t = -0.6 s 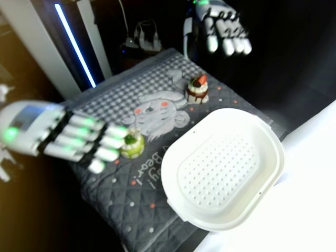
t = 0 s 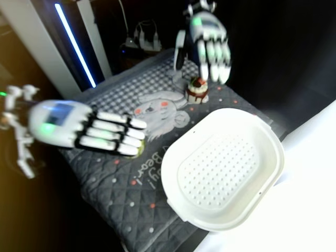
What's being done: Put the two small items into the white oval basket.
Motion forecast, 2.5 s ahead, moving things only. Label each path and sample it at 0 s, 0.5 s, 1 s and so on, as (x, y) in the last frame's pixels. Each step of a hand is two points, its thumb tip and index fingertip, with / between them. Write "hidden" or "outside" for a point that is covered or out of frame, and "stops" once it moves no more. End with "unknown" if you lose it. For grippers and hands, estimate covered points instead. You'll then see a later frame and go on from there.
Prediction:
green toy cake: (132, 144) hidden hidden hidden hidden (201, 164)
brown and white toy cake with strawberry: (197, 90) (196, 90) (194, 79) (229, 79) (237, 116) (247, 152)
left robot hand: (108, 130)/(145, 125) (121, 134)/(152, 137) (120, 137)/(132, 144) (150, 135)/(167, 143) (186, 151)/(205, 159) (175, 134)/(208, 140)
right robot hand: (176, 71)/(205, 79) (182, 91)/(203, 108) (184, 88)/(200, 93) (215, 91)/(234, 91) (220, 120)/(253, 127) (204, 102)/(258, 118)

